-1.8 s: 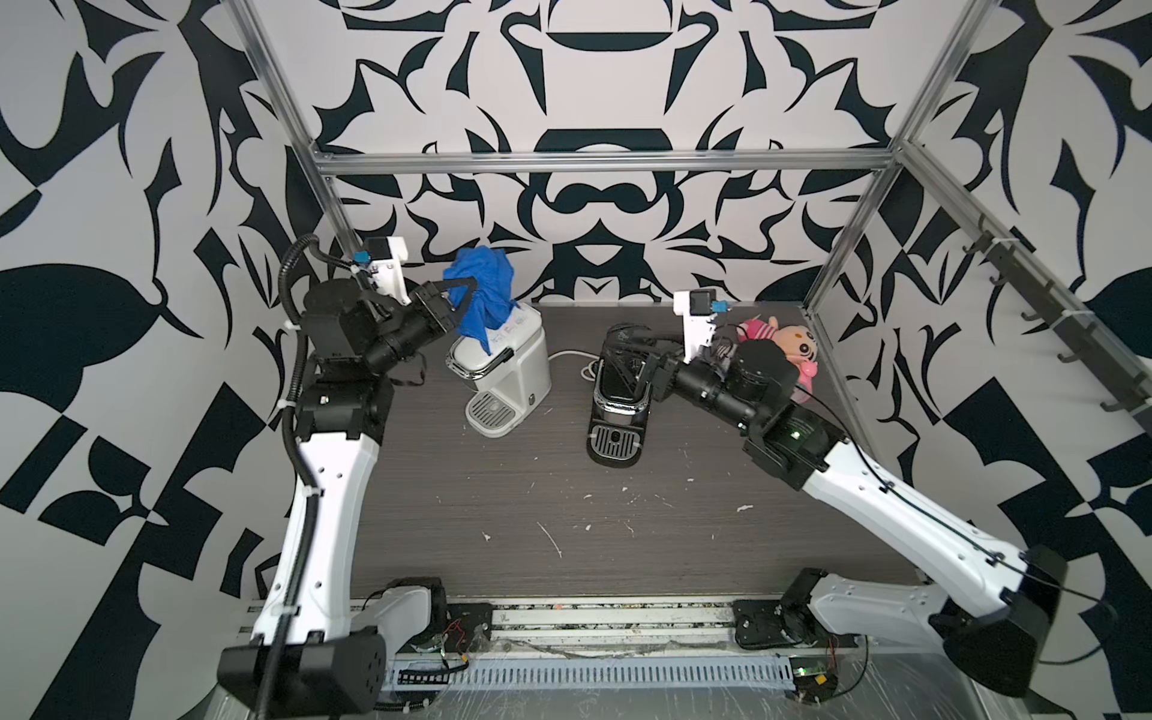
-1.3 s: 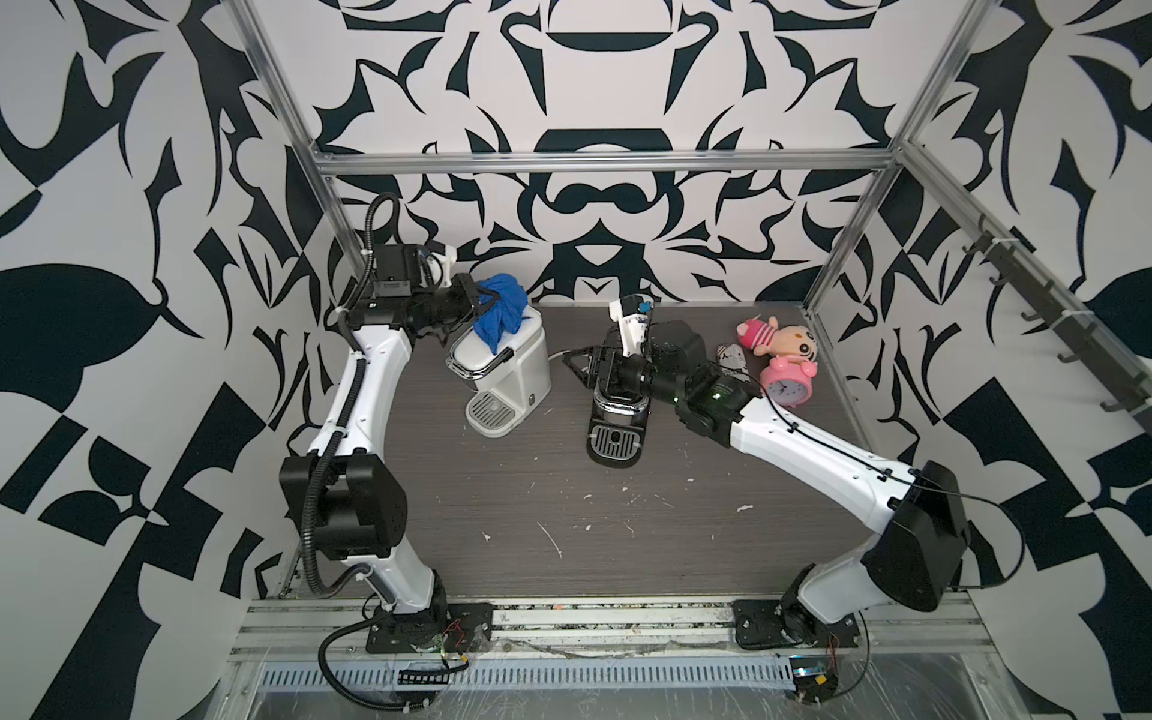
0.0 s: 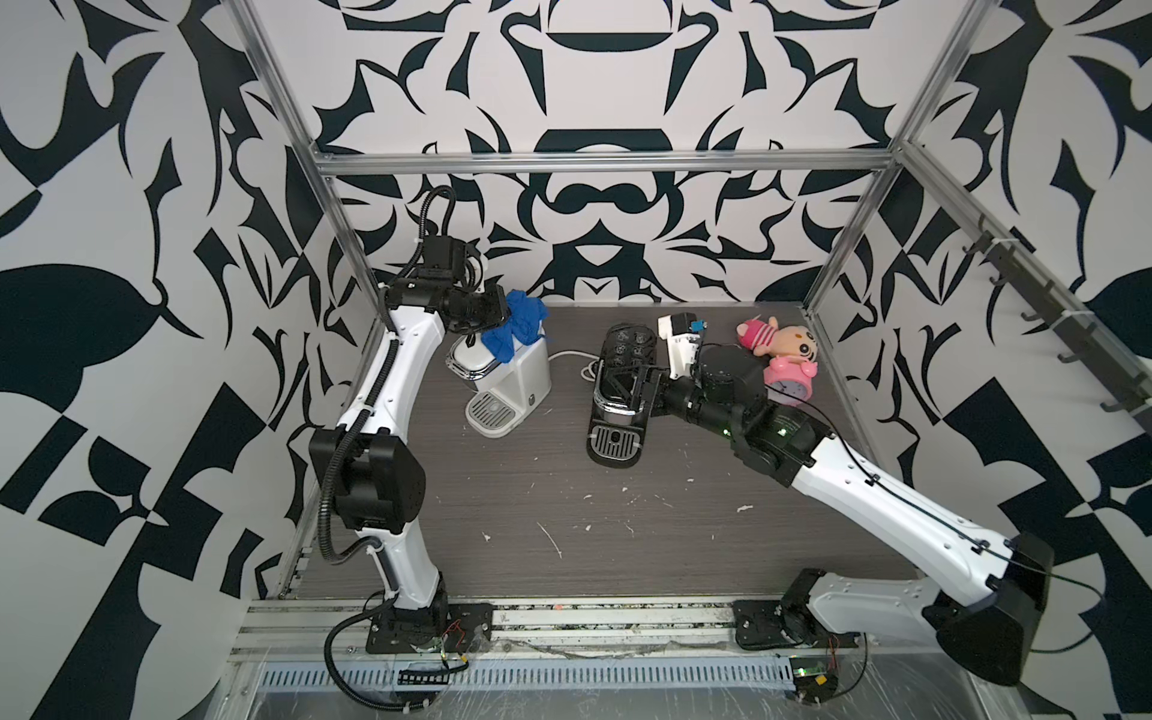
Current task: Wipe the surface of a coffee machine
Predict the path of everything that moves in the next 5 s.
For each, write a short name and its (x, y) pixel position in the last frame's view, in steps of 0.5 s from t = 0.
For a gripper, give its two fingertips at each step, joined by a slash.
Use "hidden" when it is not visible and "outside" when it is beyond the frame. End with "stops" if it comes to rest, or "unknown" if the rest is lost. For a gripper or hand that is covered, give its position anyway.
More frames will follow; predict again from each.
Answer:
blue cloth: (515, 324) (473, 346) (507, 339) (525, 327) (493, 344) (476, 356) (514, 344) (527, 347) (518, 362) (500, 373) (510, 366)
left gripper: (513, 306)/(513, 313) (468, 333)/(468, 340) (509, 324)/(509, 331) (527, 306)/(527, 313) (490, 331)/(490, 337) (470, 348)/(470, 354) (518, 332)/(518, 339) (542, 336)/(542, 343) (533, 354)/(534, 361) (511, 368)/(513, 375) (521, 361)/(523, 369)
right gripper: (628, 376)/(632, 401) (617, 362)/(621, 385) (617, 366)/(621, 389) (626, 375)/(630, 400) (623, 379)/(627, 404) (618, 382)/(622, 407) (606, 382)/(611, 408) (612, 386)/(616, 412) (620, 393)/(624, 418) stops

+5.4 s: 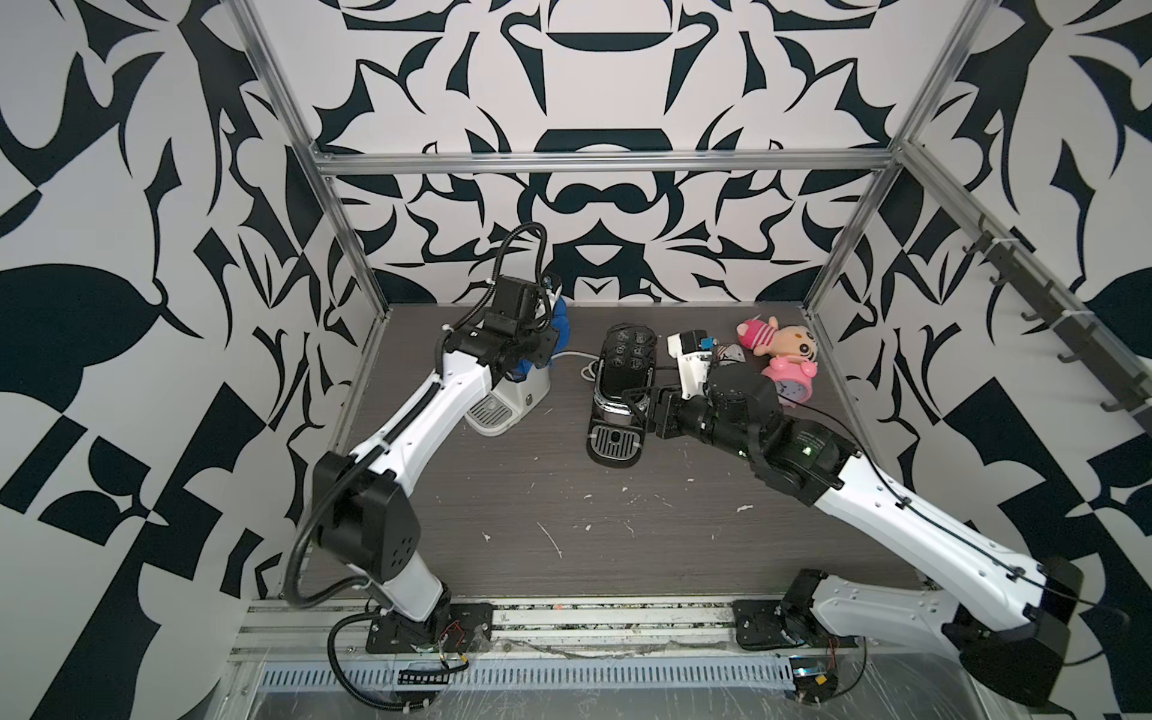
blue cloth: (544, 337) (540, 378) (547, 359) (533, 321) (519, 284) (474, 297) (483, 317) hidden hidden (487, 390) (479, 367)
left gripper: (556, 331)/(558, 338) (556, 371)/(557, 376) (561, 354)/(563, 359) (544, 322)/(545, 328) (527, 289)/(527, 296) (472, 286)/(472, 291) (482, 311)/(482, 317) (482, 359)/(482, 364) (490, 365)/(490, 371) (486, 385)/(486, 390) (477, 363)/(477, 369)
right gripper: (625, 398)/(628, 423) (628, 398)/(632, 423) (628, 400)/(631, 425) (623, 401)/(628, 426) (619, 403)/(625, 428) (606, 403)/(613, 430) (596, 398)/(602, 425) stops

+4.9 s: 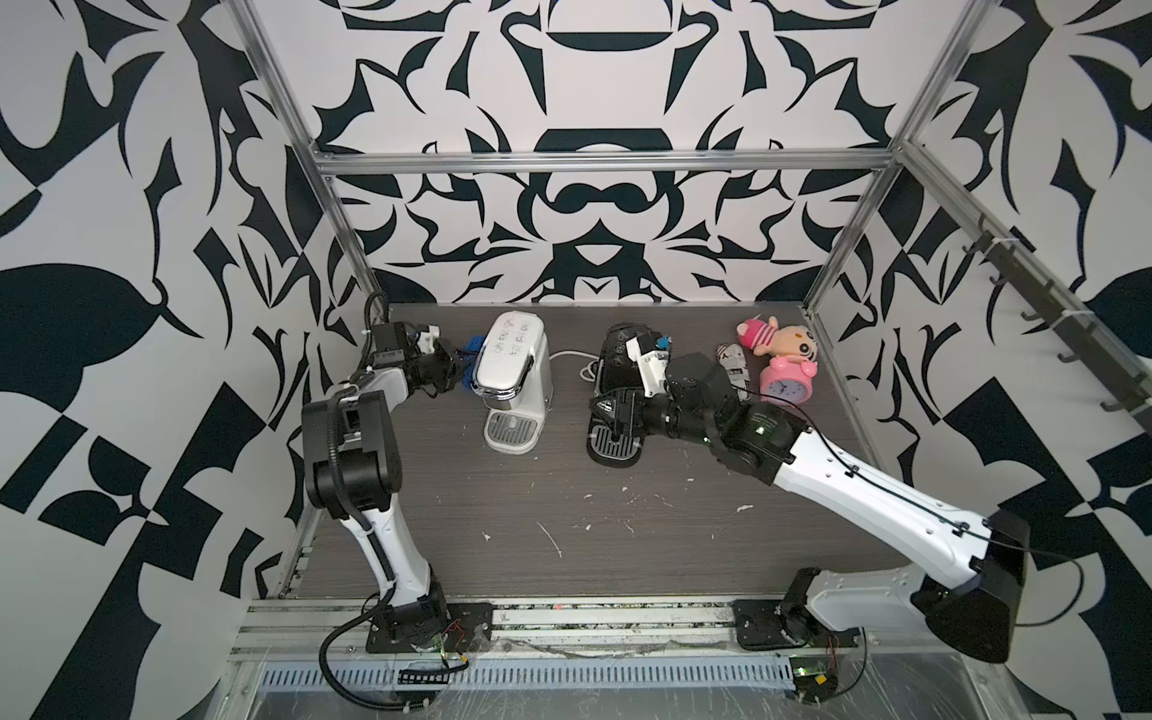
blue cloth: (479, 364) (481, 392) (499, 379) (517, 365) (510, 356) (505, 387) (509, 440) (476, 420) (455, 378) (463, 389) (520, 369)
left gripper: (477, 360)/(477, 365) (477, 383)/(477, 389) (497, 374)/(497, 380) (517, 365)/(517, 371) (508, 354)/(508, 359) (505, 387)/(505, 392) (509, 433)/(509, 438) (475, 406)/(476, 411) (454, 365)/(455, 371) (461, 378)/(463, 383) (518, 356)/(518, 362)
right gripper: (589, 398)/(594, 425) (583, 400)/(590, 427) (584, 400)/(591, 427) (585, 401)/(592, 428) (591, 399)/(597, 426) (590, 403)/(596, 429) (583, 410)/(592, 434) (592, 409)/(599, 434) (603, 410)/(608, 436) (594, 412)/(601, 437) (549, 410)/(562, 428)

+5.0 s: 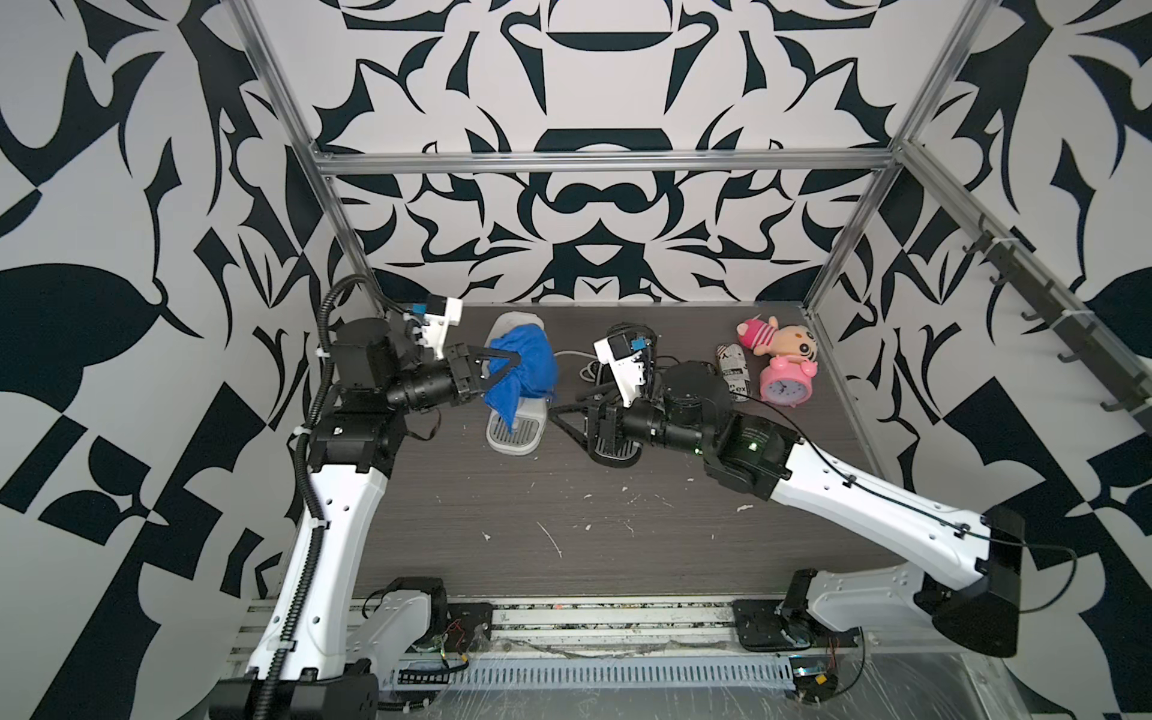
blue cloth: (520, 369) (530, 372) (540, 375) (554, 369) (556, 372) (546, 402) (549, 423) (536, 420) (533, 419) (539, 422) (540, 426)
left gripper: (518, 356)/(518, 362) (532, 356)/(532, 361) (545, 355)/(545, 360) (525, 330)/(525, 345) (488, 318)/(488, 338) (477, 334)/(474, 353) (484, 335)/(479, 355) (487, 333)/(480, 353) stops
right gripper: (549, 410)/(562, 428) (542, 399)/(553, 418) (534, 388)/(545, 407) (544, 373)/(551, 386) (549, 372)/(552, 378) (538, 401)/(540, 409) (540, 421)/(542, 428) (527, 420)/(528, 427) stops

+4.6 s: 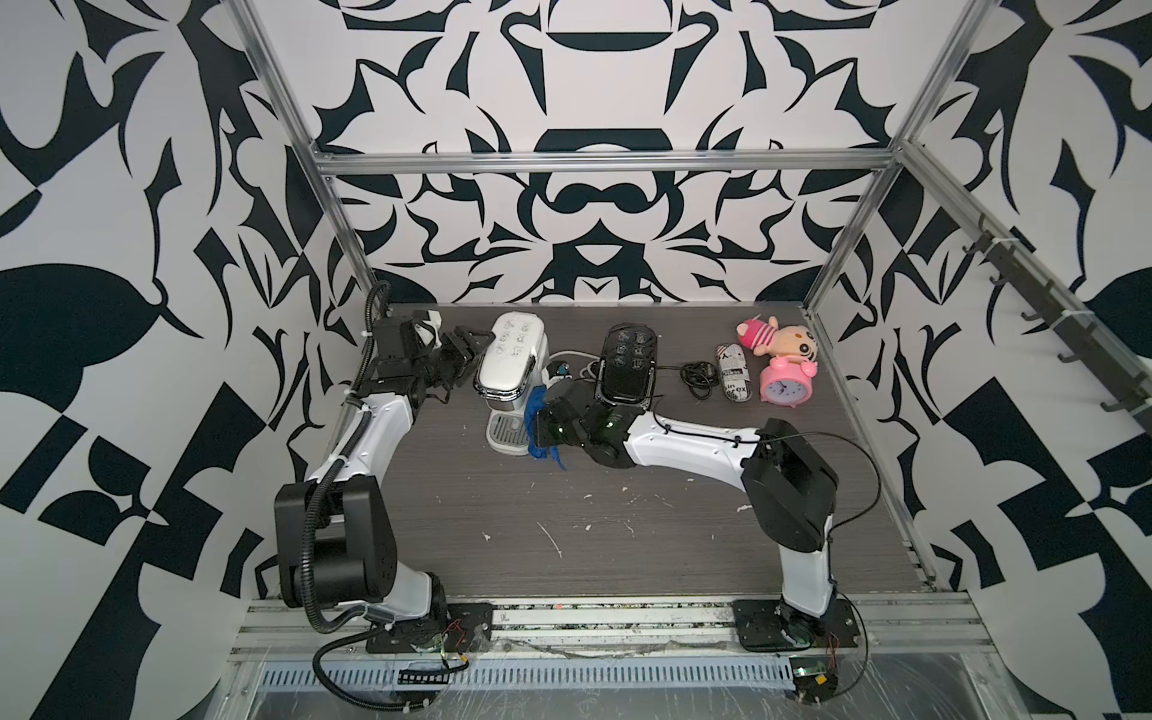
blue cloth: (540, 423) (540, 427) (538, 428) (530, 420) (526, 421) (521, 422) (514, 421) (507, 423) stops
right gripper: (531, 421)/(533, 428) (530, 424)/(531, 431) (529, 425)/(531, 432) (522, 417)/(522, 424) (520, 418)/(518, 425) (516, 420)/(514, 428) (512, 420)/(510, 427) stops

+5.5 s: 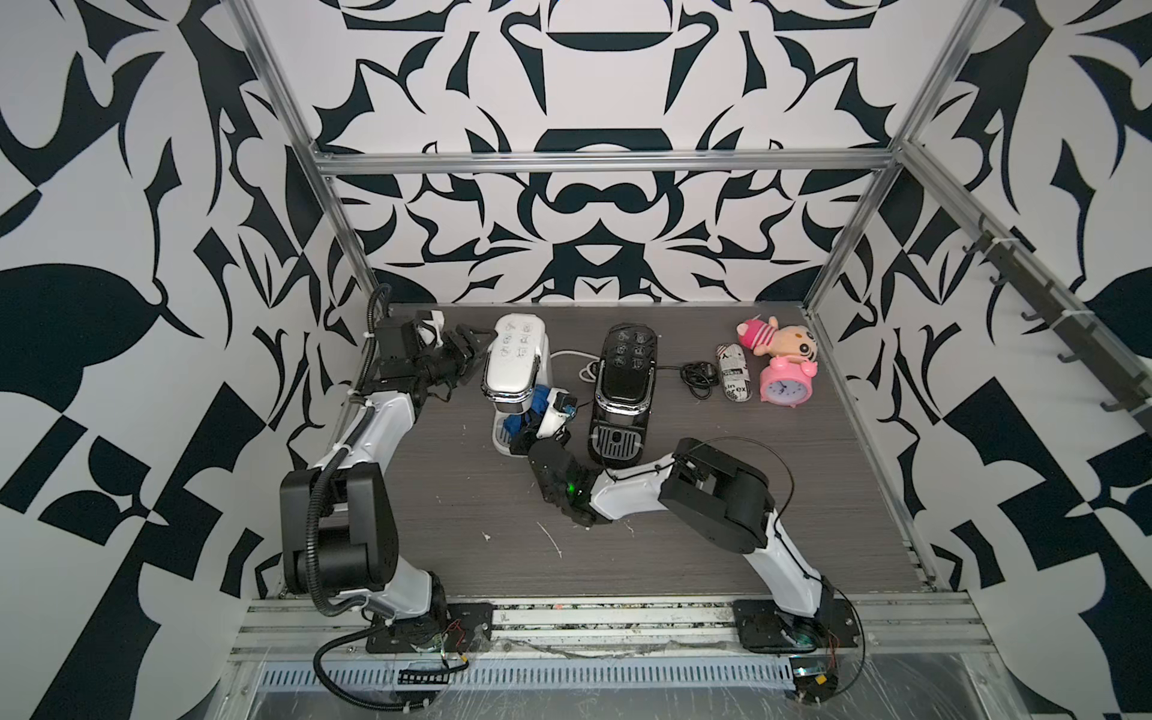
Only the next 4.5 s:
blue cloth: (527, 412) (547, 430) (549, 455) (557, 467) (543, 455) (514, 428) (459, 387) (411, 379) (452, 394) (488, 407)
left gripper: (495, 333)/(486, 353) (477, 335)/(470, 356) (527, 367)/(524, 387) (554, 426)/(553, 442) (547, 434)/(547, 446) (516, 408)/(517, 416) (459, 367)/(463, 373) (404, 359)/(408, 363) (441, 374)/(443, 380) (477, 401)/(479, 407)
right gripper: (518, 421)/(513, 427) (542, 430)/(536, 436) (545, 454)/(540, 459) (560, 473)/(555, 480) (562, 456)/(563, 470) (557, 416)/(566, 441) (569, 337)/(583, 369) (513, 321)/(520, 350) (504, 333)/(511, 362) (502, 333)/(509, 362)

